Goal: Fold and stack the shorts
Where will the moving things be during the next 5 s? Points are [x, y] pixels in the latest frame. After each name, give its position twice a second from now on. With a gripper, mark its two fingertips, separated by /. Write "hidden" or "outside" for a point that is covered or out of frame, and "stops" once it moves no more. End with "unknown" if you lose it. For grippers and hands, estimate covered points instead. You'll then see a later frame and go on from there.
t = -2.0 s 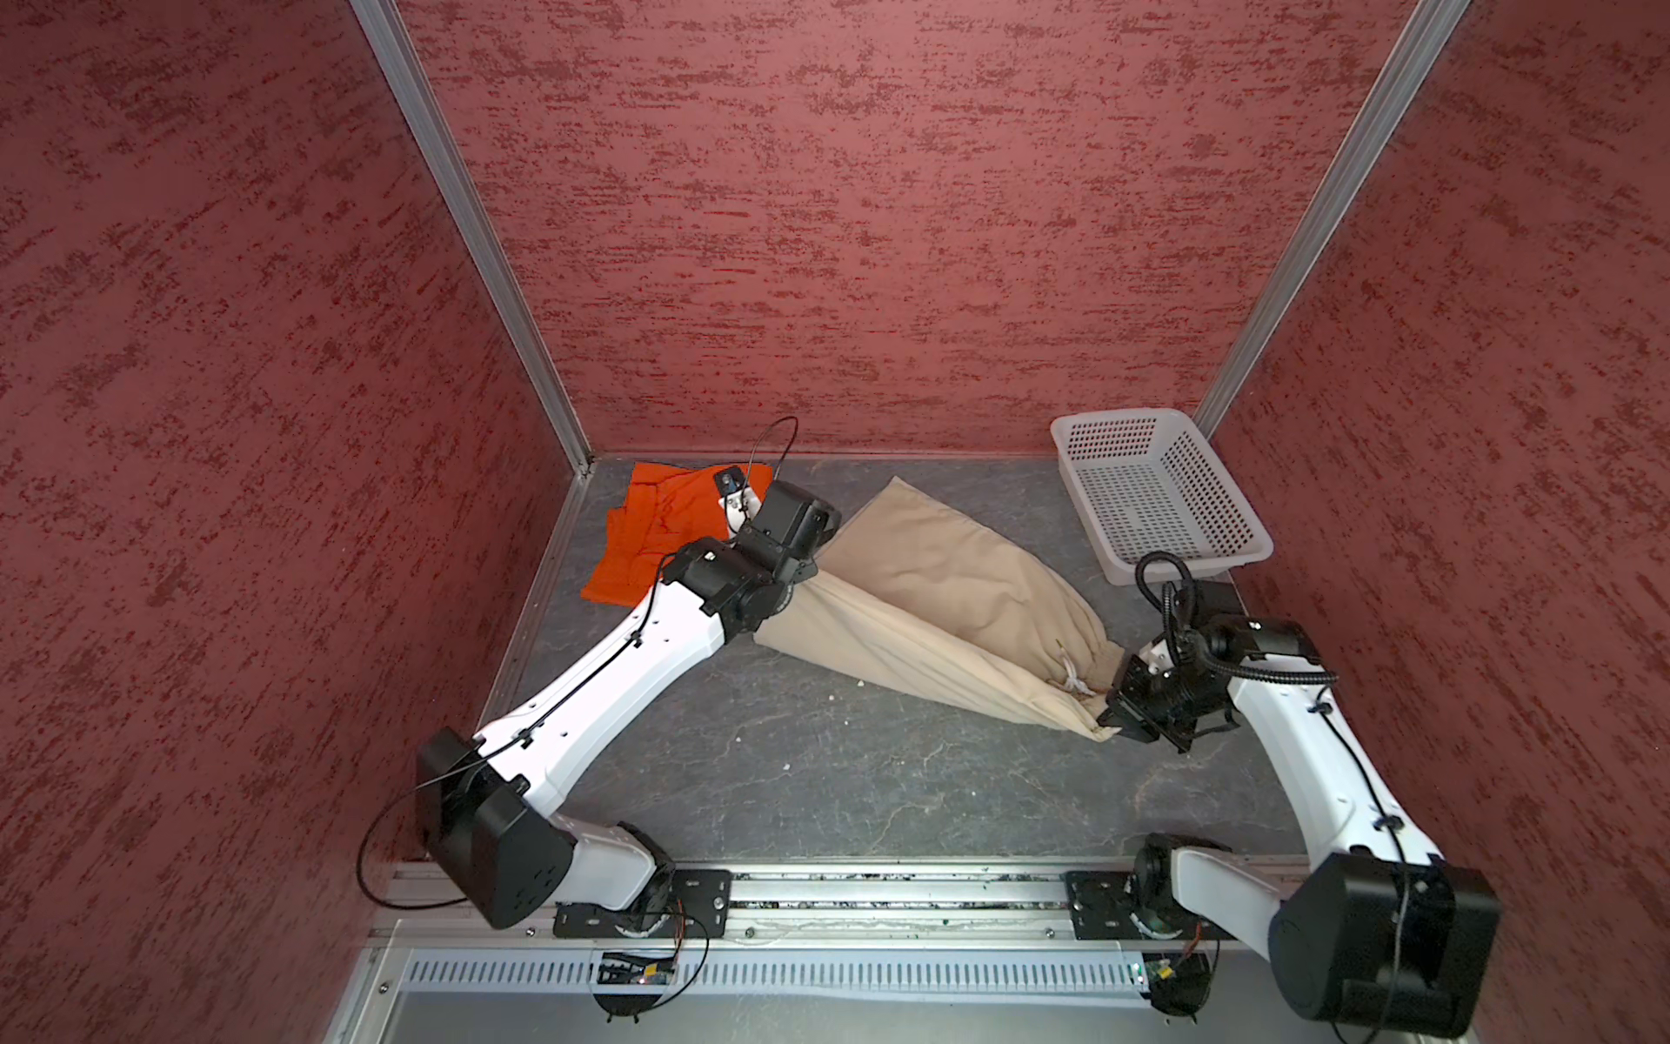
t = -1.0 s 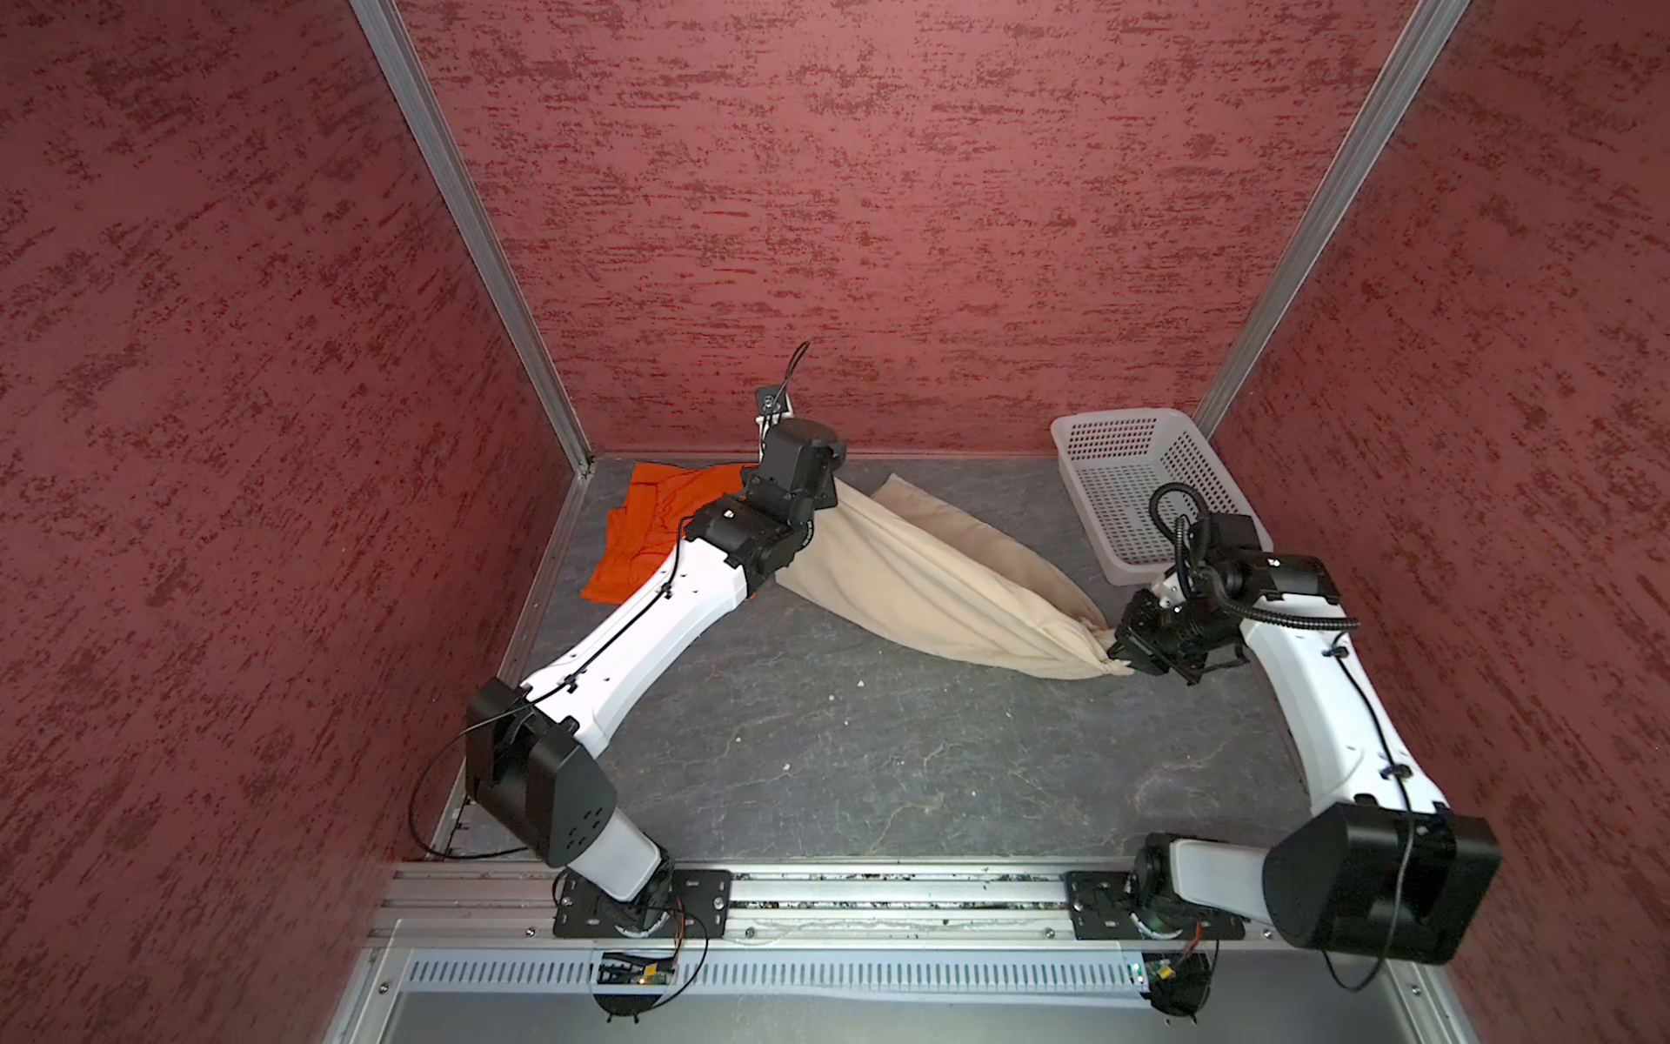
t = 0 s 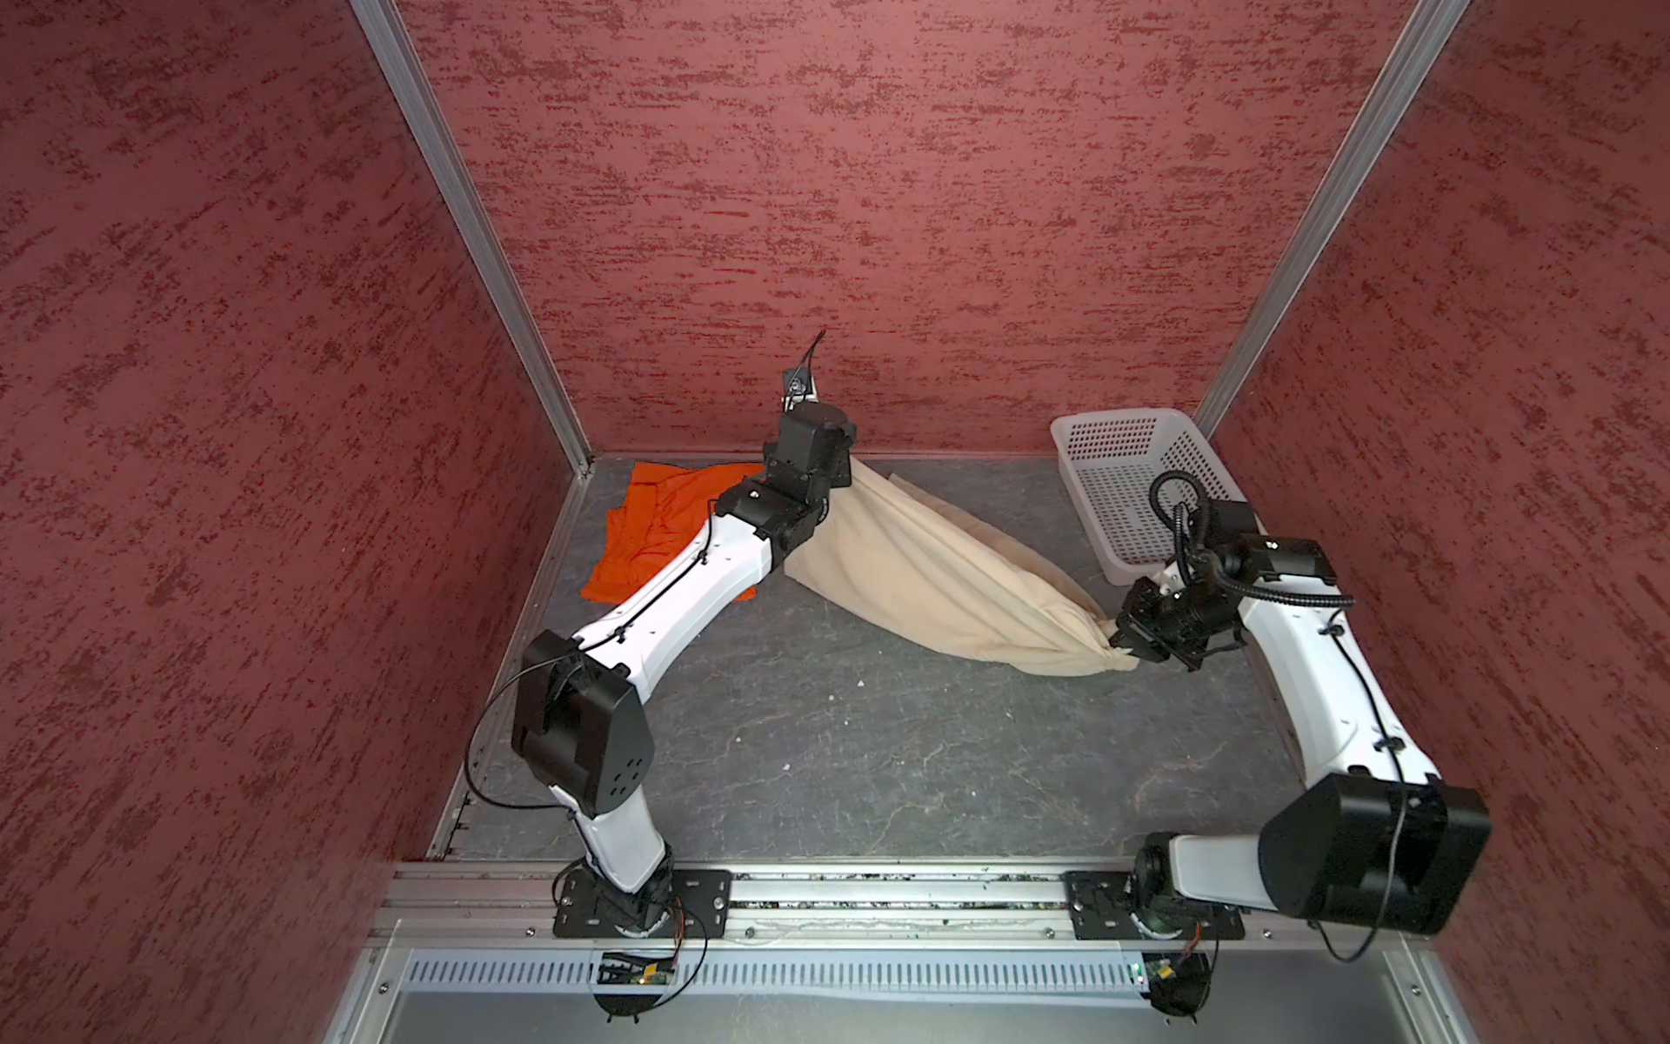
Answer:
beige shorts: [939, 574] [943, 574] [948, 576] [953, 578] [958, 582] [963, 582] [960, 574] [955, 572] [921, 600] [916, 603] [916, 629]
robot's left gripper: [809, 434]/[810, 434] [825, 421]/[825, 421] [836, 417]/[837, 417] [849, 421]/[850, 421] [850, 446]/[851, 446] [828, 460]/[863, 456] [827, 523]/[840, 520] [820, 583]/[821, 583] [792, 617]/[805, 612] [802, 643]/[803, 643] [771, 648]/[790, 643]
robot's right gripper: [1114, 645]/[1115, 646] [1109, 641]/[1111, 642] [1104, 638]/[1105, 639] [1100, 629]/[1101, 630] [1096, 614]/[1099, 618] [1106, 575]/[1127, 600] [1073, 590]/[1084, 600] [1021, 622]/[1032, 630] [1032, 609]/[1045, 618] [1018, 661]/[1023, 665] [1040, 627]/[1063, 647]

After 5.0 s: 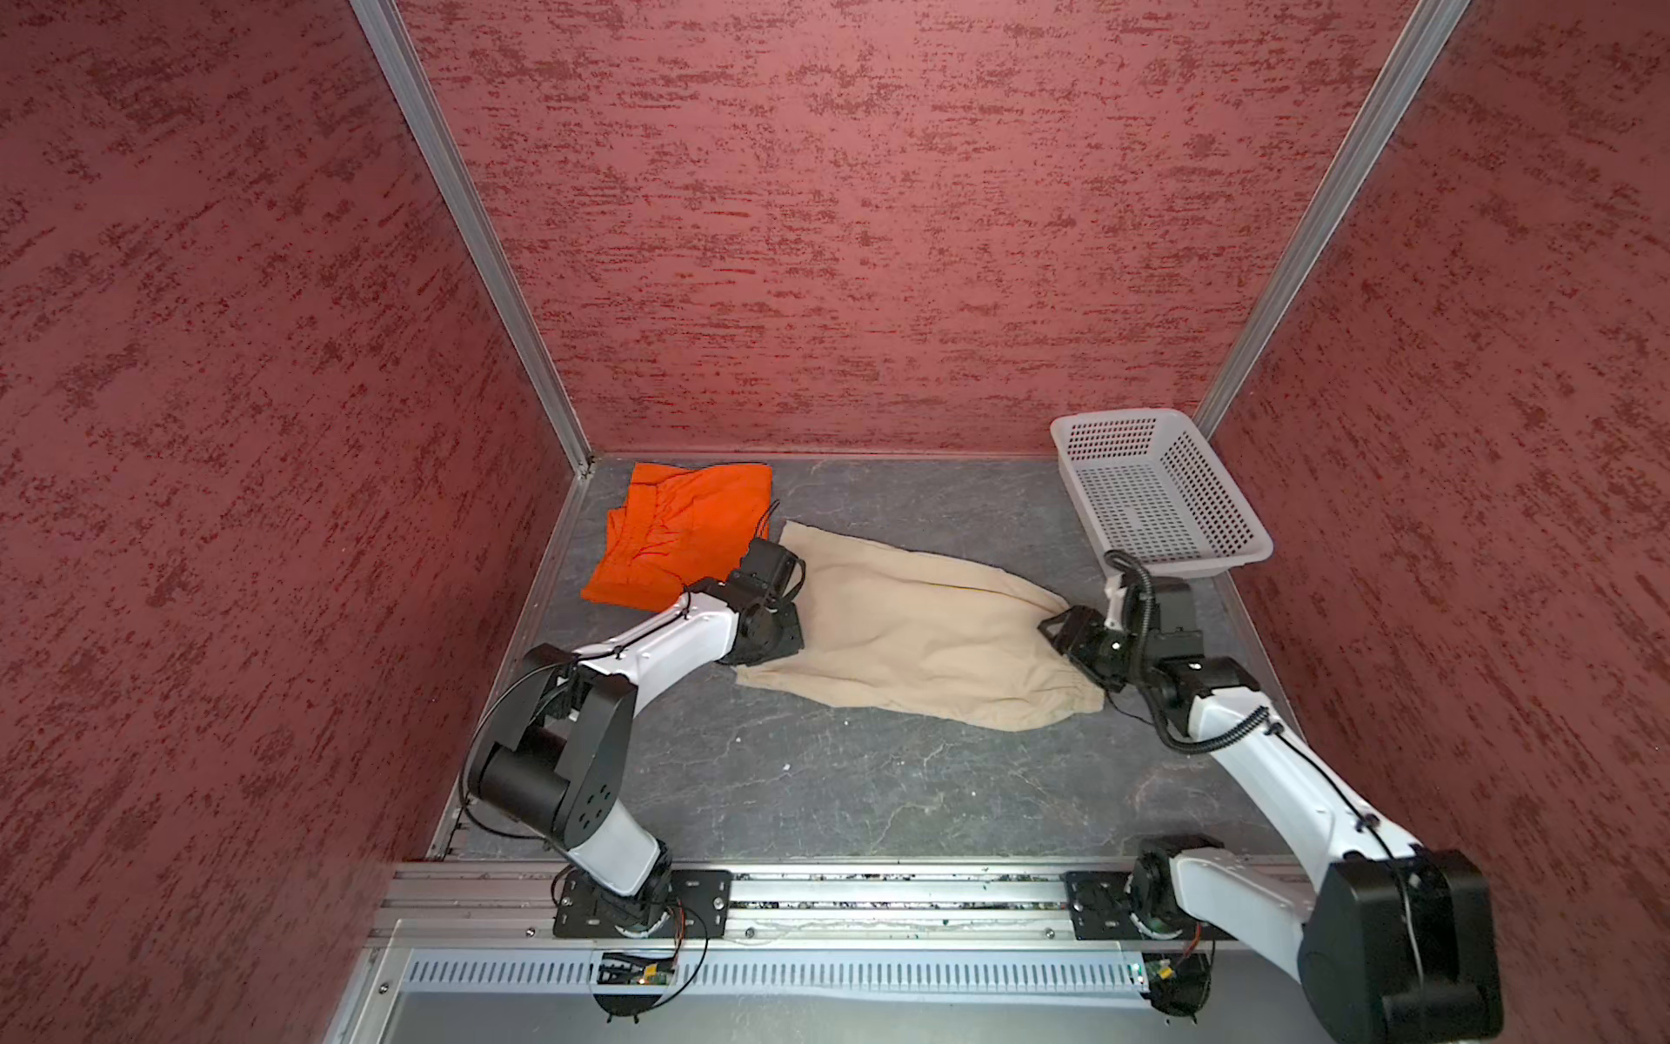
beige shorts: [916, 629] [913, 632] [906, 630] [899, 630] [891, 632] [882, 632] [882, 626] stops
robot's left gripper: [771, 648]/[790, 643] [913, 610]/[926, 613] [931, 610]/[946, 614] [990, 624]/[1016, 650] [1013, 638]/[1029, 690] [1020, 680]/[1023, 732] [1017, 697]/[1018, 702] [1018, 662]/[1018, 664] [1023, 663]/[1023, 665] [1025, 665]/[1026, 667] [1030, 687]/[1033, 718]
robot's right gripper: [1040, 627]/[1063, 647] [1084, 640]/[1103, 673] [1051, 642]/[1054, 646] [1040, 644]/[1043, 648] [1063, 664]/[1083, 693] [1073, 659]/[1097, 691] [1066, 648]/[1088, 681] [1070, 636]/[1088, 674] [1066, 634]/[1073, 680] [1050, 629]/[1053, 676] [1042, 628]/[1045, 667]

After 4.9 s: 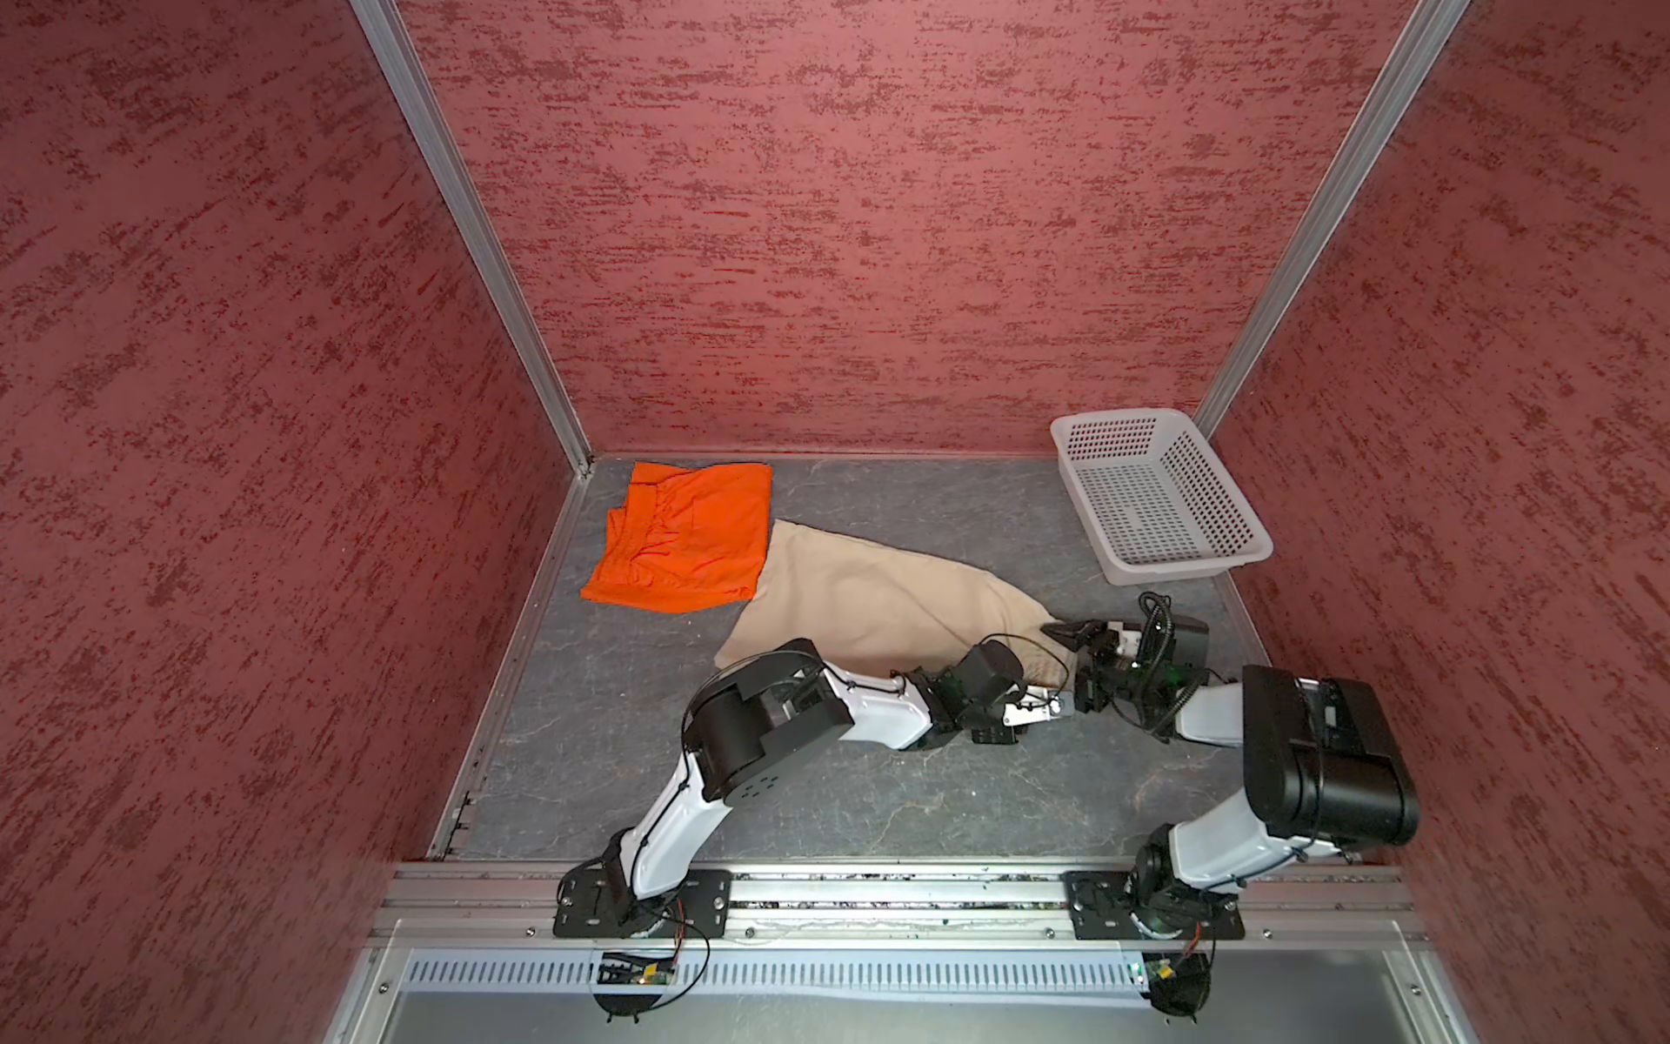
beige shorts: [877, 613] [882, 621] [884, 620] [883, 615] [908, 614] [952, 615] [990, 613] [1005, 602] [989, 602] [967, 622] [965, 622]
robot's left gripper: [1028, 692]/[1031, 716] [1031, 650]/[1045, 699] [1059, 672]/[1065, 713] [1055, 706]/[1059, 747] [1047, 694]/[1056, 742] [925, 584]/[962, 608] [833, 623]/[865, 618] [867, 633]/[885, 626] [889, 627]/[900, 623] [888, 626]/[900, 621] [838, 606]/[865, 590]
robot's right gripper: [1043, 628]/[1045, 667] [1042, 628]/[1045, 666] [1043, 619]/[1047, 656] [1041, 617]/[1046, 650] [1042, 638]/[1047, 657] [1072, 625]/[1077, 631] [1128, 559]/[1135, 562] [1107, 520]/[1114, 522] [1042, 509]/[1049, 510] [952, 557]/[960, 557] [896, 558]/[931, 561]

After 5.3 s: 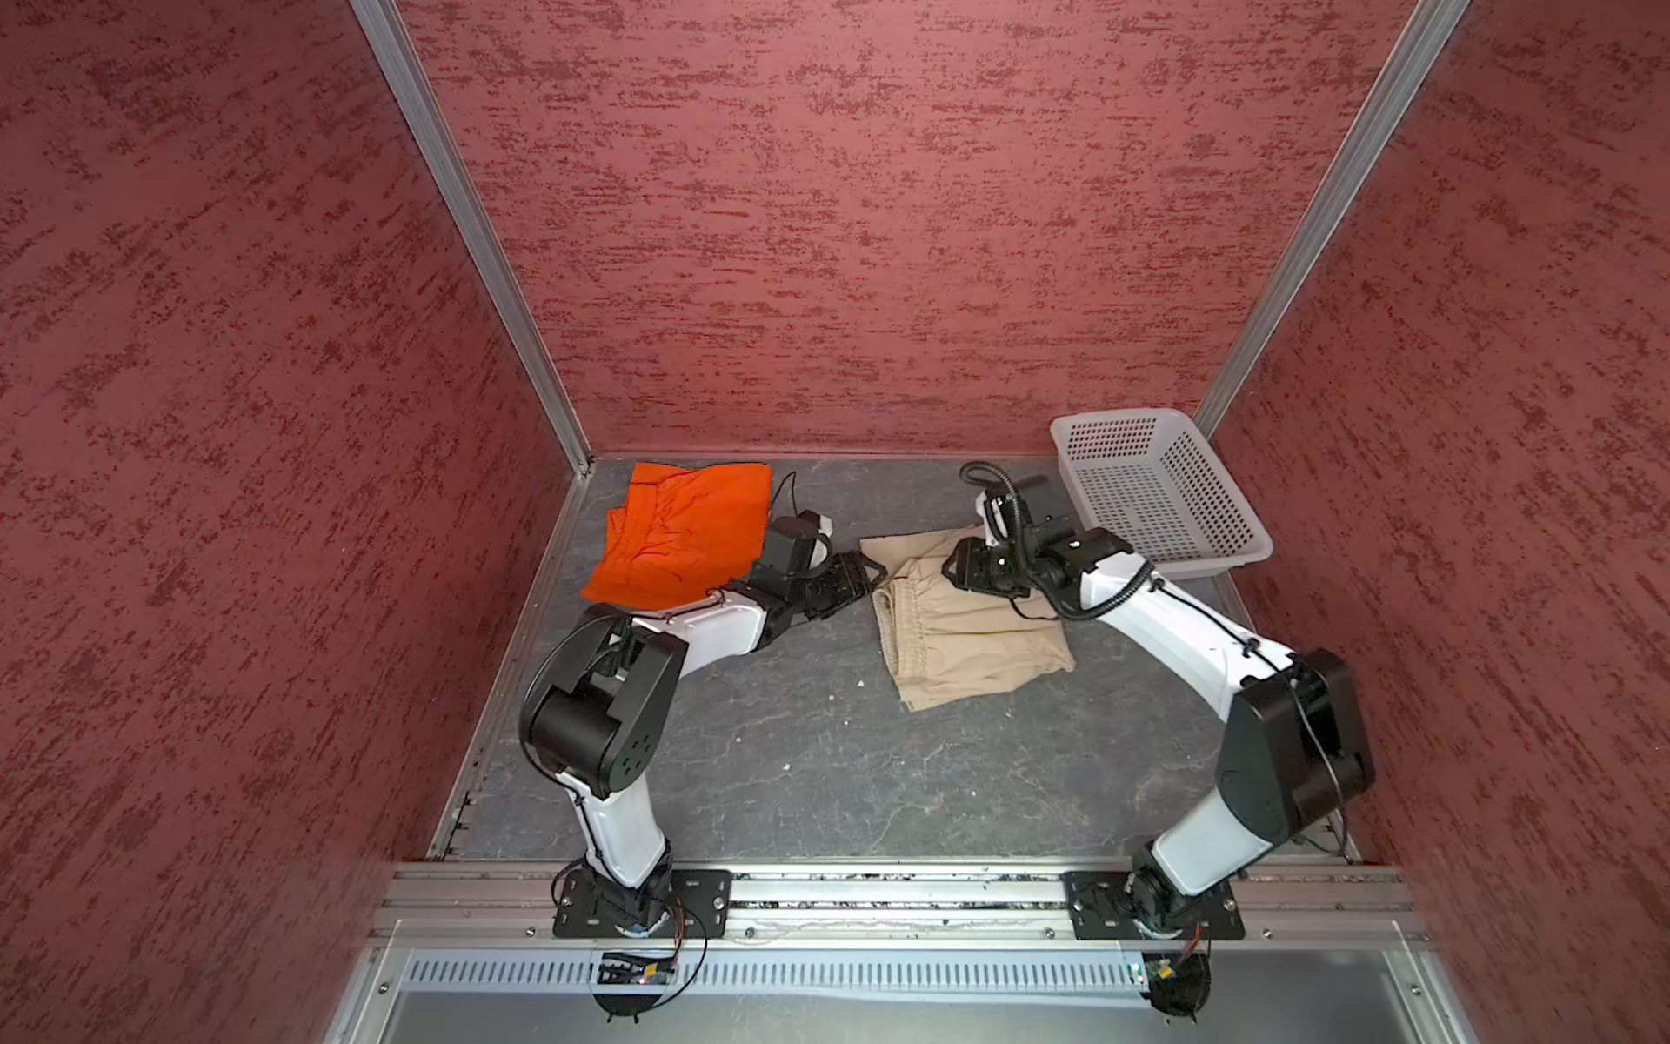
beige shorts: [965, 619] [963, 616] [956, 611] [934, 600] [926, 600] [921, 613] [915, 613] [915, 613] [916, 613] [918, 613] [894, 606]
robot's left gripper: [858, 589]/[886, 573] [884, 604]/[913, 590] [902, 577]/[908, 574] [853, 588]/[878, 576] [888, 533]/[907, 529] [887, 582]/[901, 579] [869, 575]/[897, 566] [814, 622]/[842, 596] [824, 635]/[850, 608] [861, 624]/[873, 613] [854, 603]/[858, 601]
robot's right gripper: [942, 569]/[967, 574] [935, 639]/[953, 643] [929, 636]/[956, 643] [959, 598]/[977, 604] [960, 635]/[970, 639] [952, 662]/[961, 666] [944, 589]/[965, 596] [910, 606]/[921, 608] [908, 623]/[916, 625] [905, 625]/[911, 626] [913, 624]/[925, 627]

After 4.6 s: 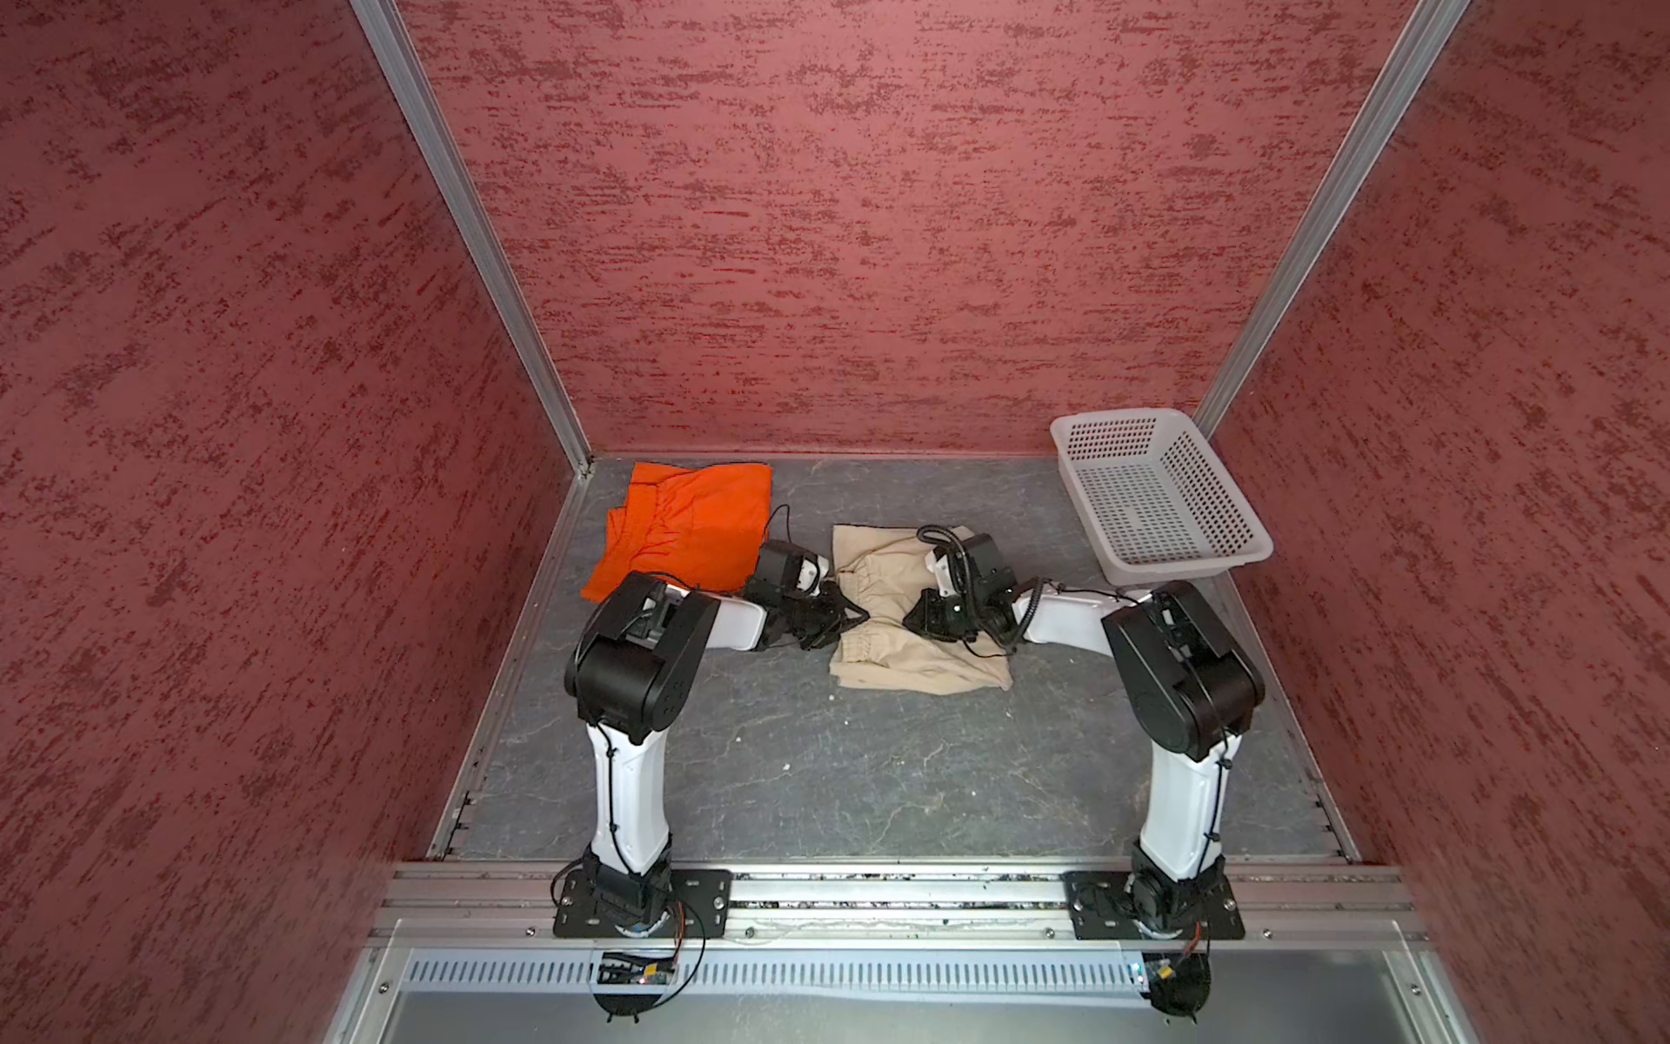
beige shorts: [918, 613] [888, 605] [851, 584] [813, 546] [767, 525] [732, 514] [715, 504] [697, 513] [686, 525] stops
robot's left gripper: [865, 623]/[869, 618] [845, 595]/[850, 594] [800, 563]/[805, 564] [775, 510]/[780, 511] [740, 485]/[745, 487] [712, 480]/[717, 481] [695, 462]/[700, 464] [663, 470]/[668, 471] [603, 511]/[650, 510] [625, 480]/[666, 475] [641, 537]/[679, 523]
robot's right gripper: [903, 625]/[910, 627] [921, 613]/[933, 617] [938, 634]/[950, 639] [940, 642]/[952, 646] [940, 642]/[952, 646] [940, 642]/[952, 646] [940, 641]/[952, 645] [939, 639]/[950, 643] [939, 639]/[951, 643] [934, 624]/[947, 629] [935, 622]/[949, 627]

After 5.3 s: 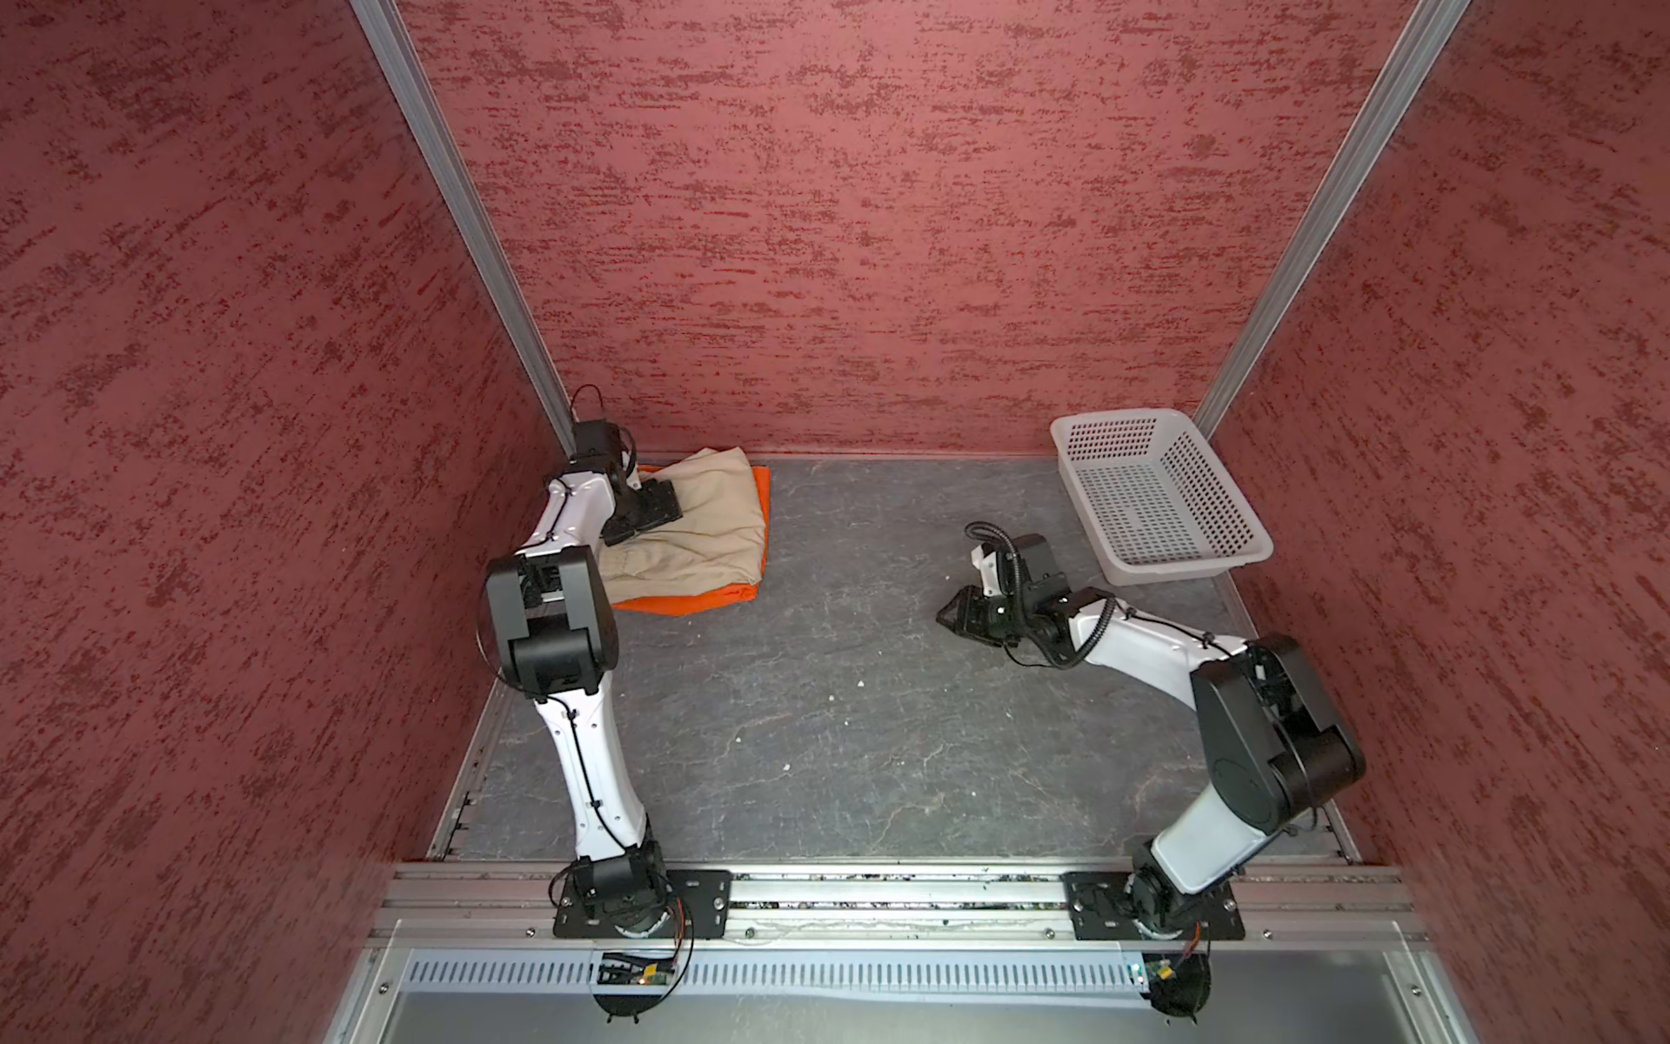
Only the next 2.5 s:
robot's left gripper: [636, 528]/[679, 511] [633, 478]/[702, 474] [648, 608]/[712, 600] [639, 596]/[701, 587] stops
robot's right gripper: [937, 617]/[952, 622] [983, 543]/[1033, 555] [1094, 564]/[1156, 578] [1107, 586]/[1169, 601] [1095, 586]/[1156, 596] [1096, 584]/[1156, 595]

